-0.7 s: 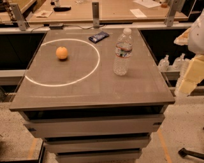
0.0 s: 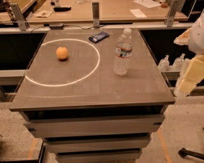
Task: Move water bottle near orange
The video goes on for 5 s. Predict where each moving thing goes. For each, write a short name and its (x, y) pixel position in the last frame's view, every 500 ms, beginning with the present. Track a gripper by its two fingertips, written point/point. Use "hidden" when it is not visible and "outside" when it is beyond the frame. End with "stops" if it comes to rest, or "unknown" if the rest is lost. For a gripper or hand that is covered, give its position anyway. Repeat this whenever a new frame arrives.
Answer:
white robot gripper with yellow fingers: (175, 42)/(178, 95) (173, 45)/(177, 93) (172, 49)/(176, 91) (164, 47)/(164, 85) (157, 50)/(149, 81) (151, 53)/(142, 79) (146, 51)/(136, 77) (140, 48)/(131, 74) (134, 46)/(125, 72) (127, 43)/(119, 70) (120, 45)/(111, 68)

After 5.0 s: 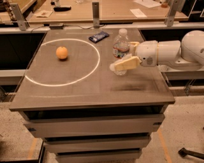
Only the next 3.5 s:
clear plastic water bottle: (121, 53) (117, 53) (108, 51) (97, 47) (86, 47) (79, 47) (72, 43) (66, 40)
white robot gripper with yellow fingers: (120, 45)/(111, 68) (113, 48)/(107, 61) (103, 46)/(99, 56) (92, 43)/(88, 52) (81, 44)/(77, 52) (74, 43)/(70, 51) (67, 39)/(63, 46) (61, 37)/(57, 44)

